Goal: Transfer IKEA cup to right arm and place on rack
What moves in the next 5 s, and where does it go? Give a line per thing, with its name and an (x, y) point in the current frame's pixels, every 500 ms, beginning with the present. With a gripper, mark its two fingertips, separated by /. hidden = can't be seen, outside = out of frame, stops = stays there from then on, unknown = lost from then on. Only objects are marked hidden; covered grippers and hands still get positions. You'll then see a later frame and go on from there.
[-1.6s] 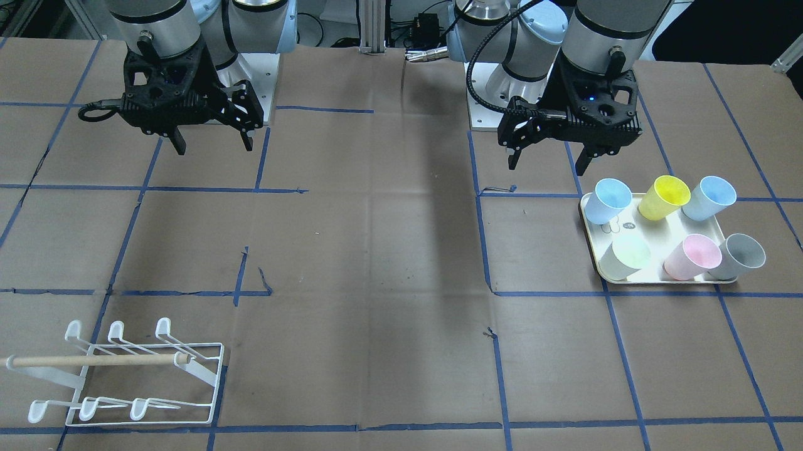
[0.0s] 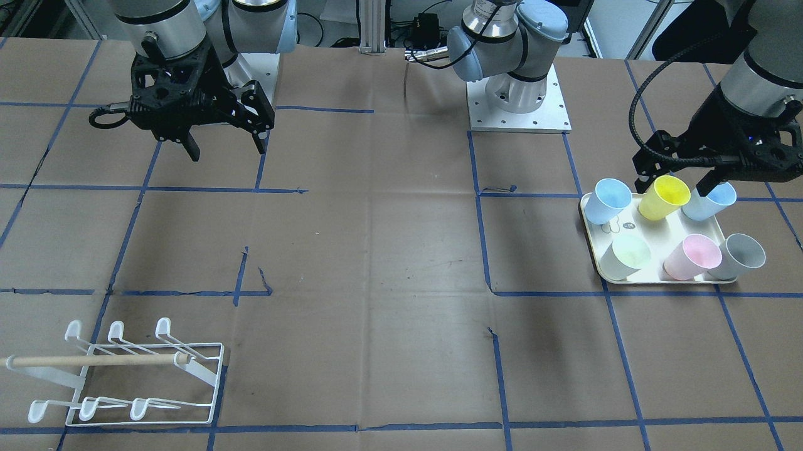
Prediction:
white cup: (625, 256) (625, 256) (625, 256) (625, 256) (625, 256) (627, 255) (642, 254) (664, 244) (652, 246) (586, 248) (505, 250)
robot's left gripper: (695, 192)/(638, 190) (675, 215)/(624, 213) (644, 235)/(599, 234) (635, 242)/(593, 241) (633, 245)/(592, 245) (621, 246)/(603, 246) (623, 244)/(622, 244) (649, 228)/(648, 228) (648, 222)/(646, 222) (586, 240)/(585, 239) (491, 244)/(490, 243)
robot's right gripper: (262, 151)/(202, 158) (284, 167)/(228, 176) (311, 191)/(262, 200) (325, 218)/(285, 227) (339, 212)/(311, 222) (335, 195)/(318, 210) (332, 190)/(320, 205) (332, 187)/(320, 204) (323, 185)/(312, 205) stops

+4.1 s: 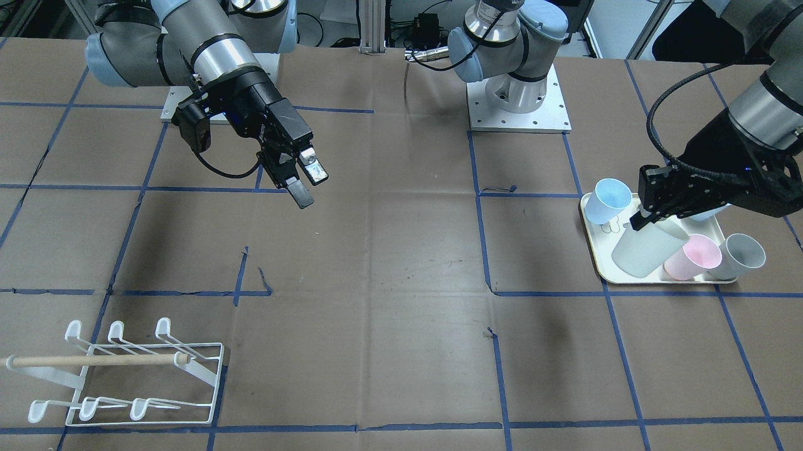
white cup: (649, 247) (568, 249) (487, 251) (433, 249) (411, 243) (389, 237) (374, 233) stops
robot's left gripper: (637, 225)/(636, 225) (566, 243)/(565, 242) (473, 240)/(472, 238) (424, 217)/(423, 215) (389, 210)/(388, 209) (379, 207)/(379, 206) stops
robot's right gripper: (321, 183)/(310, 205) (318, 182)/(307, 204) (319, 183)/(307, 205) (319, 189)/(308, 209) (317, 205)/(309, 219) (322, 208)/(314, 220) (341, 216)/(330, 227) (357, 230)/(343, 240) (363, 245)/(348, 252) (367, 250)/(353, 255) (370, 251)/(358, 256)

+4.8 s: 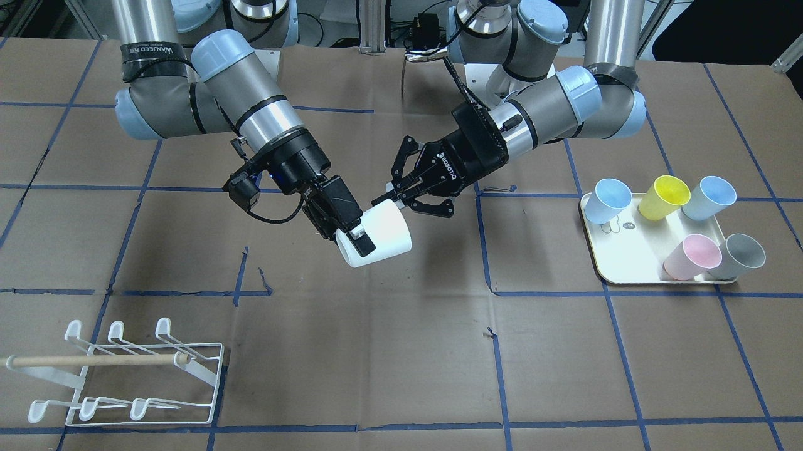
white cup: (374, 233) (374, 233) (375, 233) (365, 238) (307, 268) (248, 297) (194, 328) (150, 363) (106, 398) (75, 425) (93, 419)
robot's left gripper: (374, 209)/(373, 208) (376, 211)/(374, 208) (390, 227)/(373, 199) (421, 234)/(386, 182) (479, 236)/(437, 186) (543, 277)/(490, 243) (549, 281)/(490, 268) (557, 210)/(497, 205) (574, 189)/(515, 187) (625, 186)/(569, 185) (670, 169)/(622, 166)
robot's right gripper: (369, 252)/(357, 256) (371, 251)/(358, 255) (371, 250)/(358, 255) (367, 255)/(355, 260) (334, 276)/(322, 281) (261, 308)/(238, 316) (182, 342)/(139, 347) (114, 394)/(55, 398) (88, 440)/(26, 443) (88, 446)/(28, 447) (107, 439)/(49, 439)

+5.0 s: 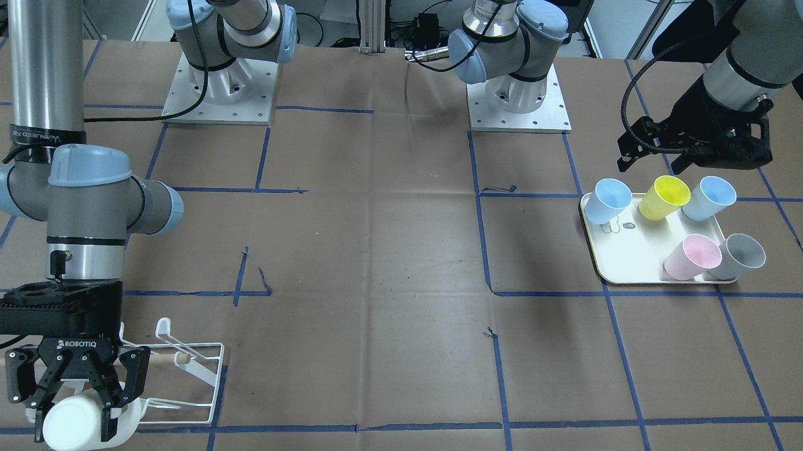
white cup: (92, 420) (111, 412) (130, 409) (146, 417) (152, 414) stops
light blue cup: (607, 200) (607, 200) (607, 200) (607, 200) (607, 200) (607, 200) (612, 203) (627, 211) (647, 231) (672, 258) (615, 274)
robot's left gripper: (670, 170)/(620, 168) (654, 160)/(611, 158) (639, 167)/(598, 166) (622, 184)/(583, 184) (618, 196)/(580, 196) (621, 195)/(584, 196) (603, 199)/(592, 199) (606, 205)/(604, 205) (650, 209)/(649, 209) (667, 251)/(666, 251) (607, 277)/(605, 276)
robot's right gripper: (105, 439)/(47, 440) (127, 431)/(72, 432) (141, 420)/(89, 422) (152, 413)/(85, 413) (152, 412)/(82, 413) (146, 399)/(70, 401) (152, 355)/(79, 357) (195, 308)/(150, 312) (257, 266)/(236, 275) (274, 253)/(263, 263) (273, 250)/(263, 262)

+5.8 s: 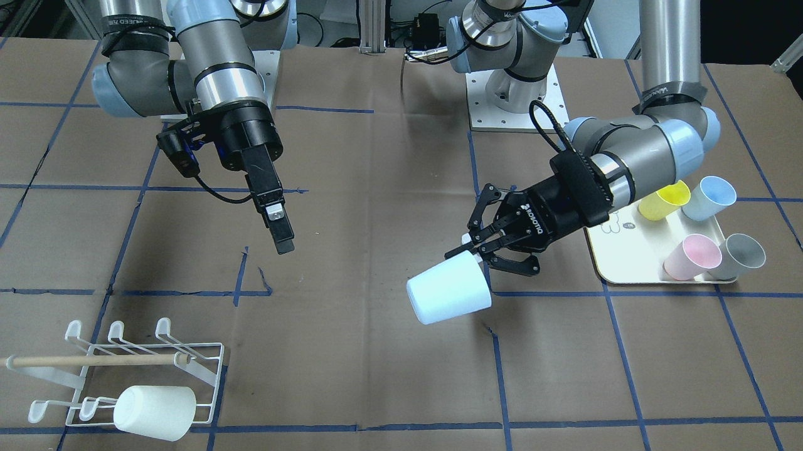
light blue cup: (449, 289) (430, 270) (411, 251) (392, 232) stops
robot's left gripper: (448, 262)/(447, 260) (403, 217)/(402, 215) (395, 208)/(395, 207) stops
robot's right gripper: (285, 241)/(287, 251) (314, 230)/(320, 238) (321, 228)/(326, 233) (334, 221)/(339, 227) (344, 219)/(349, 225) (349, 221)/(353, 226) (362, 228)/(366, 231) (373, 237)/(376, 238) (376, 244)/(379, 244) (378, 249)/(380, 249) (381, 254)/(382, 252)

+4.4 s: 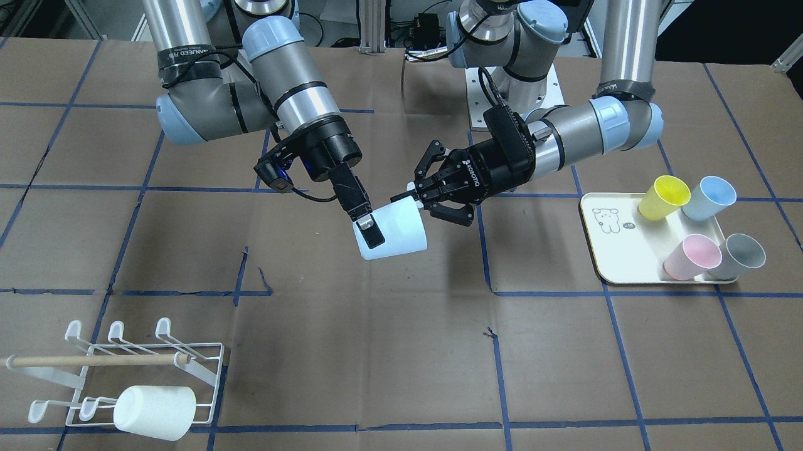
light blue cup: (390, 229) (390, 229) (390, 229) (390, 228) (389, 228) (389, 227) (324, 250) (241, 276) (114, 306) (28, 357) (3, 408)
robot's left gripper: (392, 206)/(391, 204) (392, 206)/(391, 204) (392, 206)/(391, 204) (395, 210)/(392, 204) (411, 225)/(393, 185) (479, 233)/(452, 178) (530, 250)/(499, 196) (578, 326)/(529, 286) (597, 345)/(537, 325) (597, 244)/(536, 233) (577, 189)/(518, 183)
robot's right gripper: (377, 247)/(380, 247) (380, 253)/(381, 252) (386, 257)/(387, 256) (386, 256)/(387, 255) (387, 256)/(387, 255) (386, 259)/(386, 258) (331, 285)/(333, 284) (249, 305)/(237, 313) (141, 328)/(103, 339) (9, 383)/outside outside

